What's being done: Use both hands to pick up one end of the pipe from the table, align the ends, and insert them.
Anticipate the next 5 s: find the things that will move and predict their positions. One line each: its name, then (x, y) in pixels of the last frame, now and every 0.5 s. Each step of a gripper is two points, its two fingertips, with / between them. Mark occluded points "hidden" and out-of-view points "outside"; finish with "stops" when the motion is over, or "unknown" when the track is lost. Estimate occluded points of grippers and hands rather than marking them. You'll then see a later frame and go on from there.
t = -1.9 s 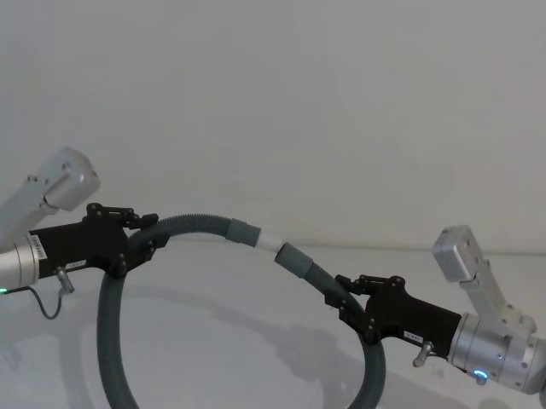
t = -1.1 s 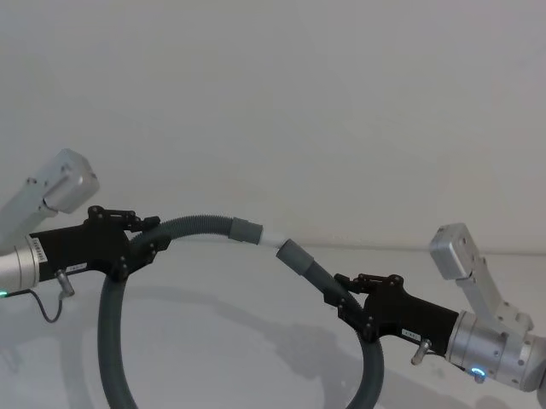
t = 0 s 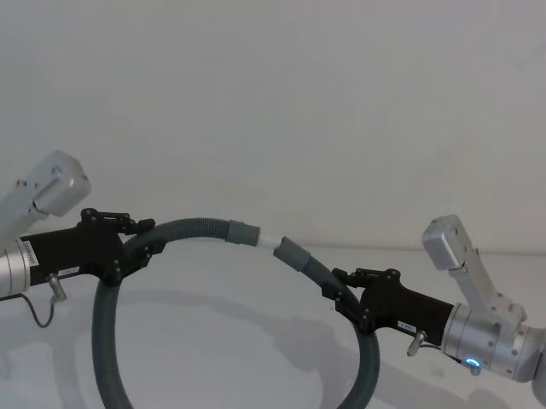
robot's left gripper: (156, 226)/(164, 241) (156, 228)/(164, 243) (158, 231)/(166, 246) (158, 232)/(166, 247) (158, 231)/(165, 246) (157, 228)/(163, 244) (156, 225)/(163, 241) (155, 223)/(161, 239) (150, 222)/(156, 238) (147, 217)/(154, 234) (154, 214)/(161, 231)
robot's right gripper: (322, 287)/(330, 276) (323, 286)/(331, 275) (326, 281)/(333, 271) (326, 281)/(333, 270) (324, 289)/(331, 276) (323, 301)/(328, 286) (320, 304)/(325, 289) (317, 302)/(323, 288) (317, 300)/(323, 286) (315, 298)/(321, 285) (310, 297)/(316, 283)

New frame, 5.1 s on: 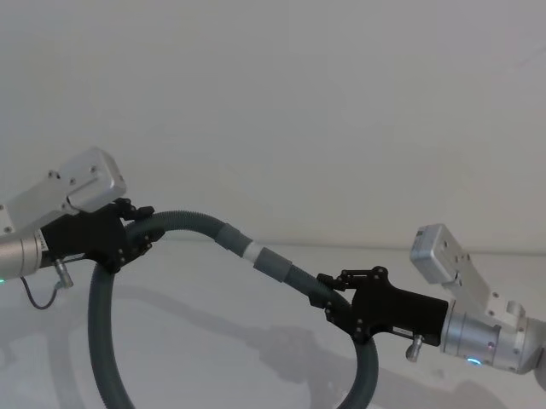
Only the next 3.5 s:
gray corrugated hose: (233, 310) (235, 309) (238, 307) (243, 306) (255, 306) (265, 306) (269, 307) (271, 308)
robot's left gripper: (155, 214)/(162, 230) (161, 215)/(168, 231) (169, 219)/(176, 235) (176, 224)/(184, 240) (189, 226)/(197, 243) (198, 227)/(206, 243) stops
robot's right gripper: (309, 297)/(315, 283) (305, 294)/(312, 280) (303, 287)/(310, 275) (307, 282)/(314, 270) (319, 273)/(327, 262) (332, 266)/(340, 255) (337, 263)/(345, 253) (338, 262)/(346, 252)

